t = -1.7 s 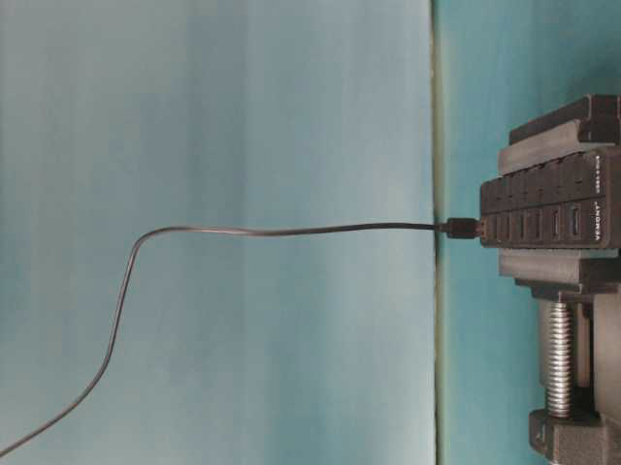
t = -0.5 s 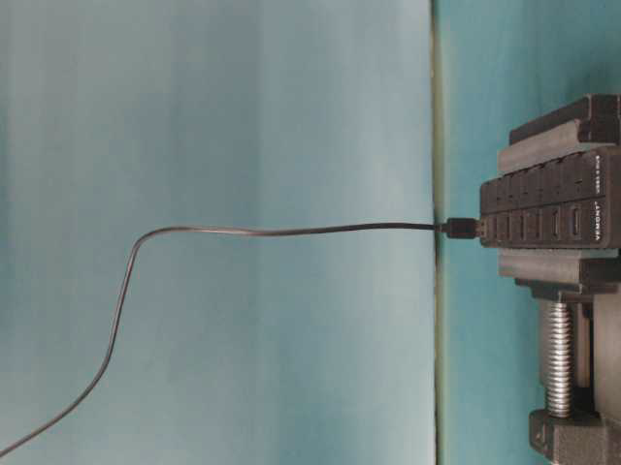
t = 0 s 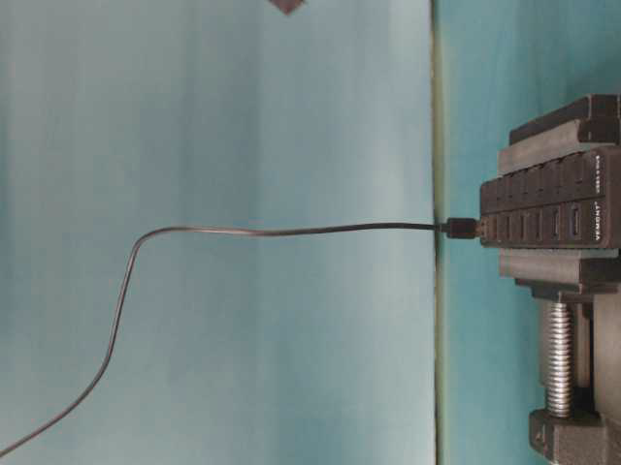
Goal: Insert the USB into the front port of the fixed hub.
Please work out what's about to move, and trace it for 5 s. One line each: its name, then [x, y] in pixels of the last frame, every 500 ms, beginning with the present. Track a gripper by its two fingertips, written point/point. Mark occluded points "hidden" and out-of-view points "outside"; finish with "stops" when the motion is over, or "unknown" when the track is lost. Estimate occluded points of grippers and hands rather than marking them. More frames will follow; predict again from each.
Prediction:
black robot gripper: [289, 12]/[292, 9] [325, 76]/[327, 73] [360, 138]/[362, 135] [390, 180]/[392, 177] [419, 196]/[421, 193] [437, 205]/[438, 202] [447, 218]/[446, 216] [456, 231]/[451, 227] [461, 236]/[454, 231] [455, 237]/[451, 232] [449, 237]/[448, 233]

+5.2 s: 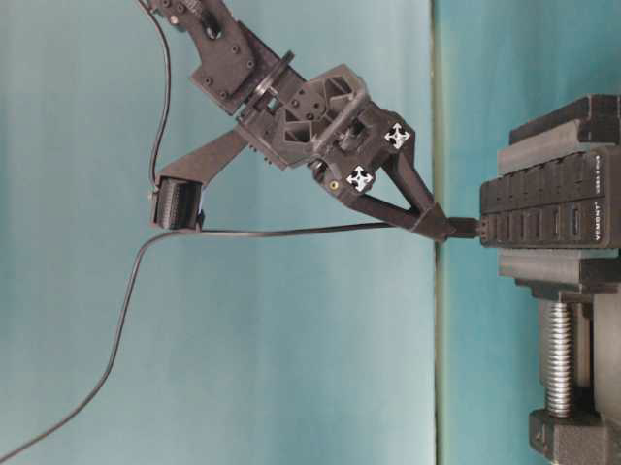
black USB plug: [465, 229] [464, 228] [453, 233] [429, 228] [405, 236] [426, 233] [461, 229] [496, 226] [531, 223] [538, 222] [544, 222]
black robot gripper: [448, 236]/[448, 232] [447, 236]/[447, 233] [435, 243]/[435, 239] [409, 238]/[409, 234] [379, 246]/[379, 241] [397, 244]/[398, 239] [432, 241]/[431, 236] [467, 239]/[466, 233] [503, 237]/[501, 231] [510, 236]/[508, 229] [517, 234]/[515, 228]

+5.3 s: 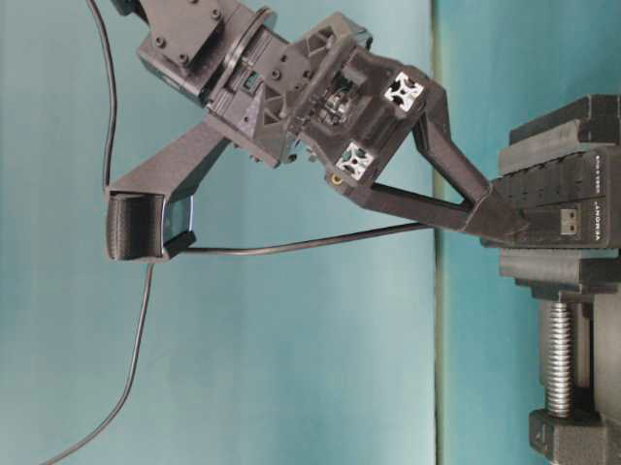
black USB plug: [548, 222] [550, 222] [556, 223] [560, 221] stops
black robot gripper: [521, 233]/[519, 228] [523, 233]/[521, 227] [532, 236]/[529, 231] [536, 233]/[533, 227] [542, 237]/[539, 231] [542, 238]/[539, 232] [544, 235]/[537, 230] [547, 233]/[527, 229] [545, 234]/[519, 229] [538, 236]/[513, 231] [524, 231]/[502, 227]

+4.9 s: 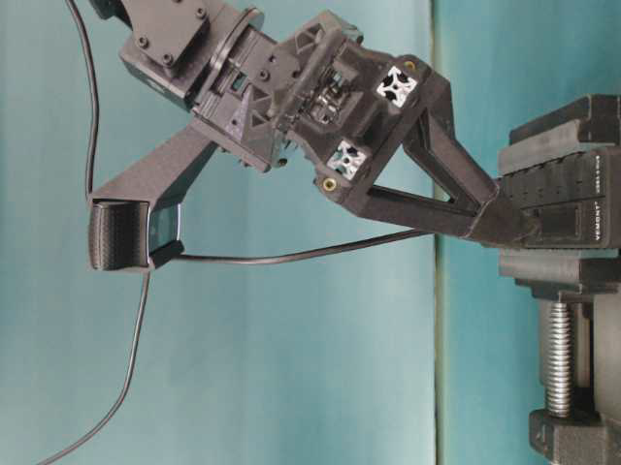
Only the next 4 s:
black robot gripper: [526, 236]/[505, 231] [515, 214]/[495, 212] [517, 209]/[497, 208] [517, 208]/[498, 207] [517, 208]/[498, 207] [523, 208]/[503, 207] stops

